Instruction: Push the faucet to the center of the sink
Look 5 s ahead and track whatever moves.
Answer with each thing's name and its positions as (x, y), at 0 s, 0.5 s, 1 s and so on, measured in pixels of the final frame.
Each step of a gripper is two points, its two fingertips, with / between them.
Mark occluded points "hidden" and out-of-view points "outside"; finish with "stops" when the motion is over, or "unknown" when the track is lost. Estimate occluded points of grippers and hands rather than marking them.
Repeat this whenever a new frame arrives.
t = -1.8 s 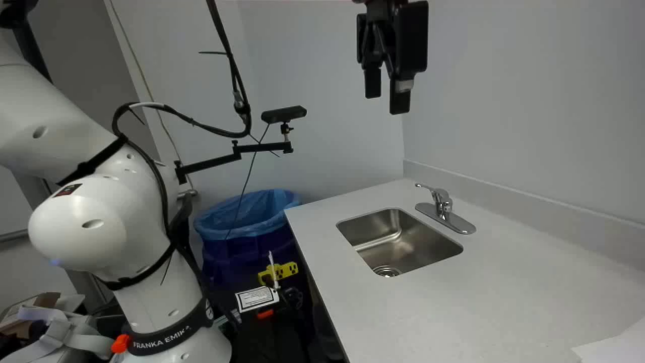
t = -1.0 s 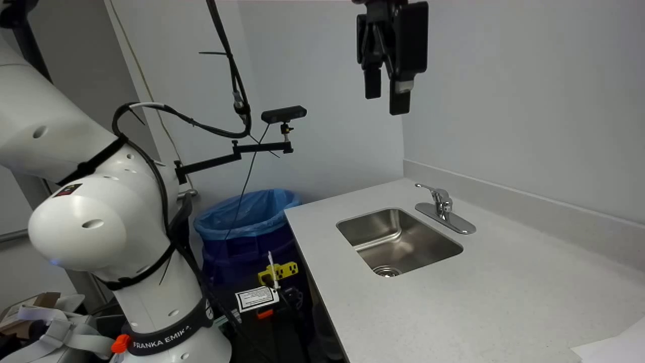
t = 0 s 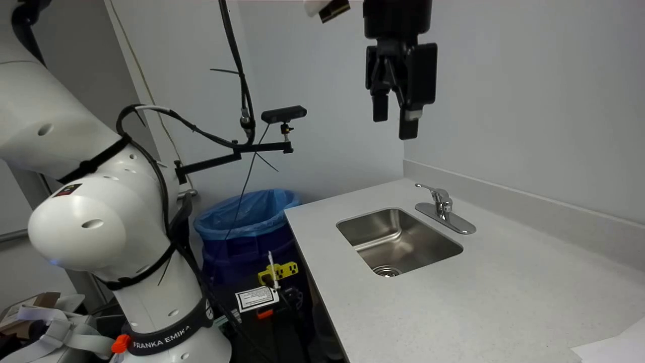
gripper: (408, 139)/(382, 124) (420, 190)/(392, 170) (413, 208)/(387, 188) (414, 208)/(387, 188) (418, 209)/(392, 190) (430, 203)/(407, 185) (452, 203)/(431, 184) (470, 211)/(451, 191) (481, 208)/(467, 189) (475, 211)/(465, 192) (475, 211)/(466, 192)

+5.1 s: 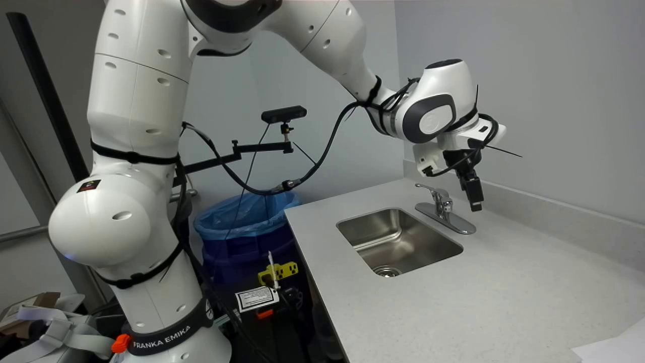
gripper: (476, 210)/(466, 191) (482, 202)/(476, 192) (476, 206)/(475, 206) (463, 209)/(462, 209) (452, 206)/(452, 205) (435, 211)/(435, 211) (413, 224)/(413, 224) (406, 219)/(406, 219) (425, 209)/(425, 209) (438, 199)/(438, 199) (438, 204)/(438, 204)

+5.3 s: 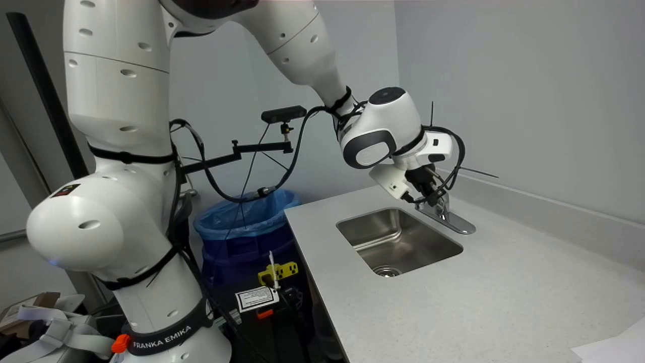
chrome faucet spout: (430, 205) (423, 204) (416, 202) stops
gripper: (433, 204)/(433, 204) (415, 203)/(415, 202) (401, 201)/(401, 201) (389, 202)/(389, 202) (375, 203)/(375, 203) (375, 194)/(375, 194) (380, 170)/(379, 170) (385, 151)/(385, 151) (391, 144)/(391, 144) (394, 144)/(391, 142) (403, 149)/(384, 140)

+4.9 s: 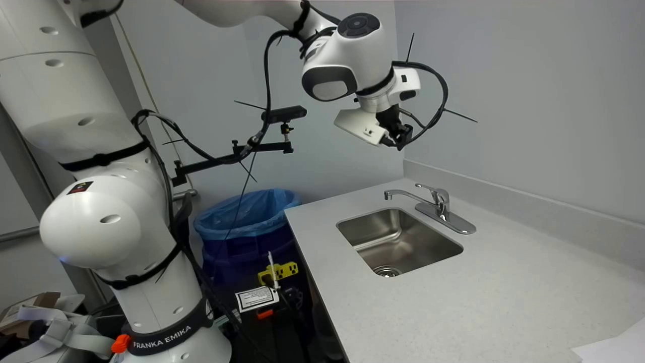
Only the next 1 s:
gripper: (400, 149)/(385, 142) (410, 149)/(385, 137) (418, 151)/(391, 139)

